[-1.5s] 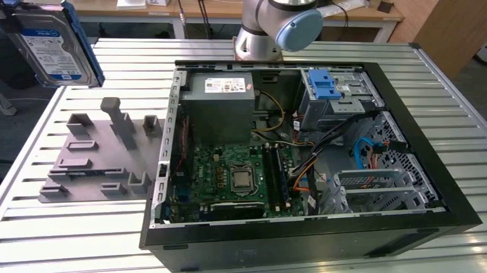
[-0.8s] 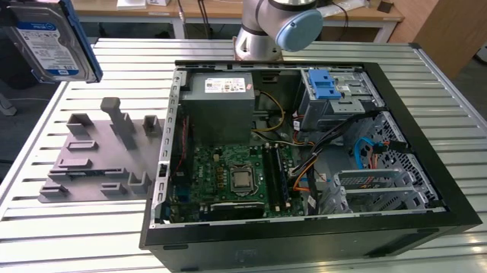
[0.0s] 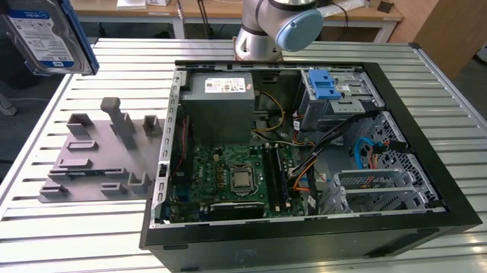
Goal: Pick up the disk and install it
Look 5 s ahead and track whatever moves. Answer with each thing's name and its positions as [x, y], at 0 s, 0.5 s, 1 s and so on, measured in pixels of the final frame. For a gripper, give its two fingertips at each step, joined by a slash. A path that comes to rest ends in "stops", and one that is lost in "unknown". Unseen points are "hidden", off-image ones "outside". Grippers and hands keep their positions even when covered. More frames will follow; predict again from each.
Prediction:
hard disk in blue caddy: [48, 31] [46, 28] [45, 25] [43, 22] [41, 24] [41, 26] [41, 30] [46, 31] [51, 32] [57, 34] [62, 35]
gripper: [16, 8]/[6, 16] [14, 4]/[4, 12] [12, 0]/[1, 9] outside outside [2, 1]/outside [5, 3]/outside [16, 4]/[5, 13] [28, 6]/[18, 15] [31, 7]/[21, 16] [32, 8]/[22, 18]

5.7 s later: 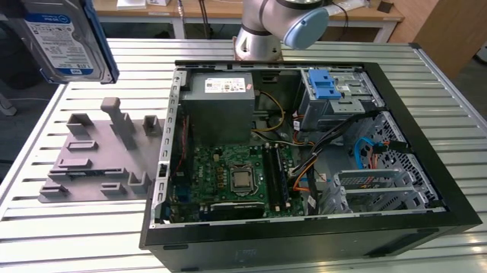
hard disk in blue caddy: [65, 37] [68, 39] [69, 41] [71, 42] [75, 44] [78, 46] [83, 48] [87, 50] [91, 52] [96, 53] [100, 54]
gripper: [33, 11]/[23, 20] [36, 12]/[26, 22] [37, 14]/[27, 24] [39, 16]/[29, 26] [42, 17]/[32, 28] [47, 19]/[37, 30] [52, 21]/[42, 32] [56, 23]/[47, 34] [60, 24]/[51, 35] [65, 26]/[55, 37] [69, 27]/[60, 38]

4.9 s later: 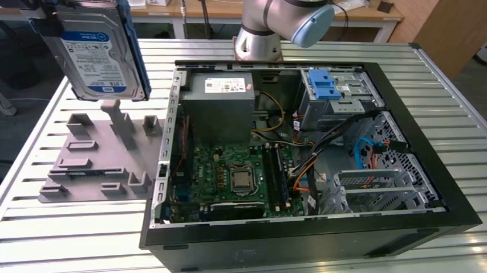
hard disk in blue caddy: [99, 54] [104, 56] [108, 57] [114, 58] [120, 59] [126, 61] [132, 61] [139, 62] [146, 63] [153, 63] [161, 64]
gripper: [68, 27]/[59, 38] [72, 28]/[63, 39] [77, 29]/[68, 40] [82, 30]/[73, 42] [90, 32]/[82, 44] [97, 34]/[89, 45] [103, 34]/[96, 46] [110, 35]/[104, 47] [118, 35]/[111, 47] [125, 36]/[120, 48] [132, 36]/[127, 48]

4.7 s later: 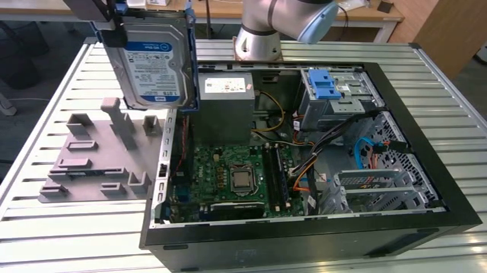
hard disk in blue caddy: [156, 64] [164, 64] [171, 65] [177, 65] [187, 66] [197, 67] [206, 69] [214, 70] [221, 71] [229, 72] [237, 73]
gripper: [128, 36]/[123, 48] [136, 36]/[130, 48] [143, 37]/[138, 49] [152, 38]/[147, 50] [162, 40]/[158, 52] [173, 41]/[170, 53] [182, 42]/[179, 54] [186, 44]/[183, 56] [195, 46]/[193, 59] [205, 47]/[204, 59] [213, 47]/[212, 60]

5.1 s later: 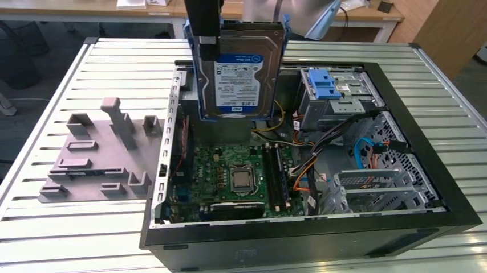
hard disk in blue caddy: [238, 73] [246, 74] [254, 74] [262, 74] [270, 75] [278, 75] [286, 75] [294, 76] [298, 81] [301, 88] [306, 95]
gripper: [215, 47]/[214, 60] [222, 48]/[222, 60] [230, 48]/[230, 61] [238, 48]/[239, 61] [246, 49]/[247, 61] [254, 49]/[255, 61] [262, 49]/[264, 62] [268, 50]/[271, 62] [273, 54]/[275, 67] [275, 60]/[278, 74] [278, 67]/[281, 82]

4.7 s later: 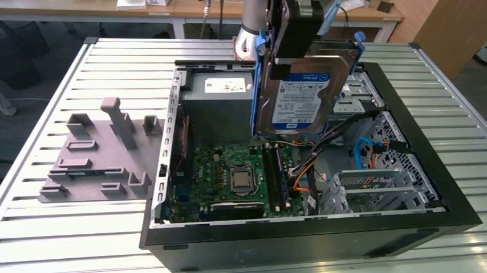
hard disk in blue caddy: [303, 91] [309, 97] [315, 103] [320, 107] [323, 110] [325, 113] [329, 116] [332, 119] [336, 122] [340, 125] [342, 127]
gripper: [276, 63]/[279, 77] [279, 70]/[282, 85] [285, 76]/[289, 92] [293, 79]/[298, 95] [296, 81]/[301, 97] [298, 84]/[303, 100] [301, 88]/[306, 105] [304, 93]/[309, 110] [308, 96]/[313, 113] [311, 98]/[317, 115] [315, 99]/[321, 117]

